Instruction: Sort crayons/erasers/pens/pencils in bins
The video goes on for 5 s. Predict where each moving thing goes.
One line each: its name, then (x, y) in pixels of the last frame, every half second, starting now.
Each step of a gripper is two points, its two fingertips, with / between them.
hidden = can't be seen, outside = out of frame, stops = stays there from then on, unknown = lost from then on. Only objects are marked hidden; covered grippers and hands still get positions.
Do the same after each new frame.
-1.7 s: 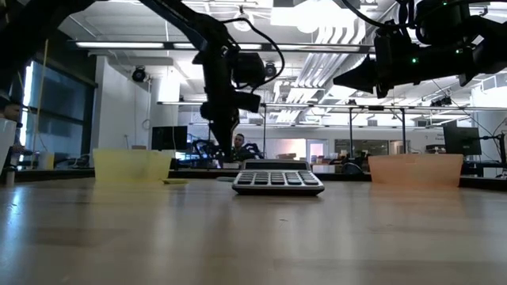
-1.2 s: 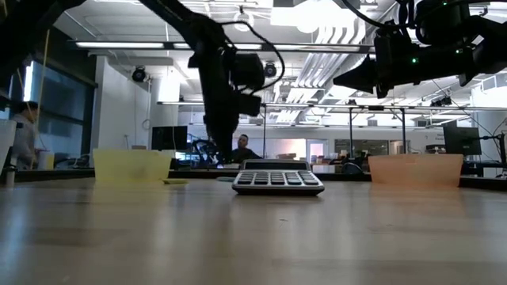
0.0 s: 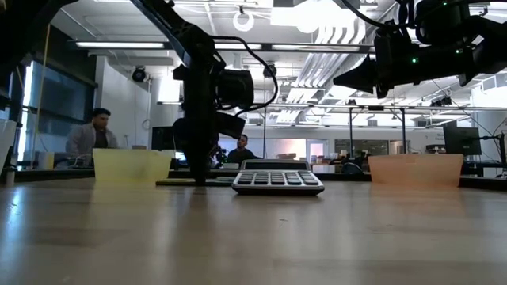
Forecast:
black pencil: (200, 184) (185, 184) (167, 183) (161, 185) (175, 190) (198, 193) (222, 196) (236, 197) stops
robot's left gripper: (196, 189)/(195, 189) (180, 186)/(180, 186) (163, 187)/(163, 187) (146, 192)/(146, 192) (158, 190)/(158, 190) (180, 180)/(180, 180) (208, 196)/(208, 196) (224, 188)/(224, 188) (228, 158)/(228, 158) (160, 142)/(158, 142) (166, 189)/(151, 196)
robot's right gripper: (333, 82)/(333, 82) (333, 82)/(333, 82) (333, 82)/(333, 82) (332, 76)/(332, 76) (327, 82)/(327, 84) (329, 95)/(324, 105) (316, 158)/(310, 167) (310, 201)/(305, 200) (312, 205)/(311, 205) (318, 213)/(318, 213) (318, 218)/(318, 218)

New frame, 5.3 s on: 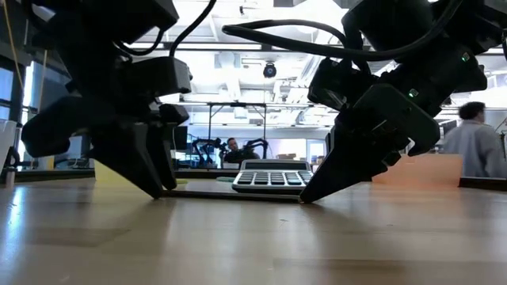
black pencil: (235, 196) (235, 193) (236, 194) (230, 168) (210, 57) hidden hidden hidden hidden hidden hidden
robot's left gripper: (172, 190)/(161, 196) (173, 188)/(161, 193) (166, 198)/(165, 199) (160, 169)/(160, 169) (160, 83)/(160, 83) outside outside outside outside outside outside
robot's right gripper: (318, 218)/(318, 218) (319, 218)/(319, 218) (318, 217)/(318, 217) (322, 185)/(318, 185) (324, 105)/(320, 113) outside outside outside outside outside outside

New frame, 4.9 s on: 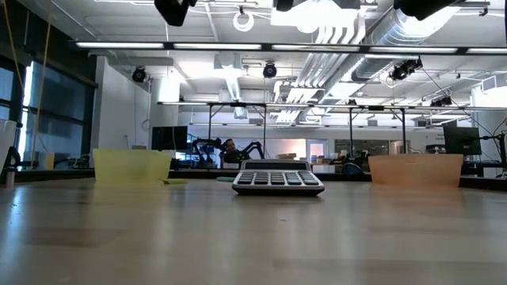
robot's left gripper: outside outside outside outside outside outside outside outside (186, 84)/(186, 84) (187, 157)/(188, 157) (178, 178)/(183, 181)
robot's right gripper: outside outside outside outside outside outside outside (286, 5)/(286, 5) (305, 52)/(305, 52) (310, 49)/(310, 49) (312, 48)/(312, 48)

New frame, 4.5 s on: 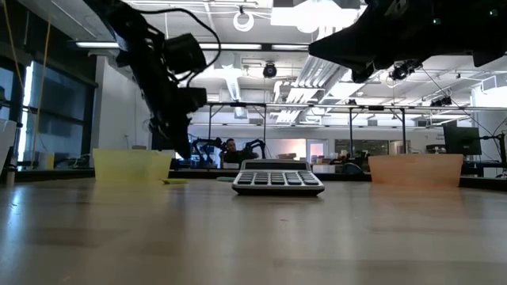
yellow eraser: (175, 181) (176, 179) (178, 177) (179, 174) (176, 180) (173, 184) (171, 187) (172, 187) (172, 187) (168, 186) (161, 177)
robot's left gripper: (187, 157)/(188, 157) (178, 178)/(183, 181) (182, 183)/(183, 184) (185, 172)/(186, 172) (188, 164)/(188, 164) (163, 166)/(163, 166) (166, 172)/(158, 174) (167, 190)/(158, 192) (157, 193)/(154, 193) (155, 189)/(152, 190) (154, 178)/(150, 178)
robot's right gripper: (310, 49)/(310, 49) (312, 48)/(312, 48) (312, 48)/(312, 48) (312, 49)/(312, 49) (314, 60)/(314, 60) (318, 57)/(318, 57) (318, 59)/(318, 59) (319, 60)/(319, 60) (318, 68)/(318, 68) (277, 111)/(277, 111) (269, 111)/(267, 112)

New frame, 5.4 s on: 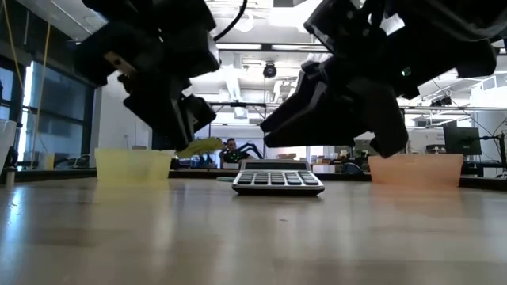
yellow eraser: (199, 147) (224, 168) (248, 189) (271, 197) (293, 197) (336, 187) hidden hidden hidden hidden hidden
robot's left gripper: (189, 152)/(186, 150) (214, 124)/(214, 124) (202, 139)/(202, 138) (222, 66)/(222, 66) (218, 73)/(218, 73) (218, 73)/(218, 73) (218, 74)/(218, 74) (219, 75)/(219, 75) (223, 80)/(223, 80) (214, 52)/(214, 52) (174, 52)/(174, 52)
robot's right gripper: (268, 141)/(265, 129) (258, 127)/(252, 109) (268, 156)/(269, 154) (263, 195)/(268, 192) (276, 217)/(279, 214) (338, 192)/(337, 191) outside outside outside outside (328, 18)/(328, 18)

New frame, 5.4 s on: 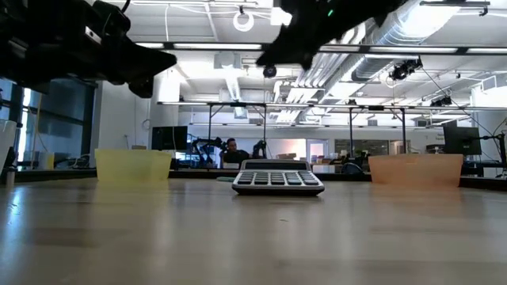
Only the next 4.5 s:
green pen: (239, 180) (239, 180) (239, 180) (239, 180) (239, 180) (239, 180) (235, 180) (262, 180) (312, 179) (353, 179)
robot's right gripper: (260, 58)/(260, 58) (253, 141)/(254, 142) (253, 169)/(262, 168) (249, 175)/(258, 174) (246, 175)/(255, 174) (248, 178)/(257, 177) (246, 183)/(250, 182) (261, 177)/(262, 177) (321, 171)/(322, 171) (391, 180)/(392, 180)

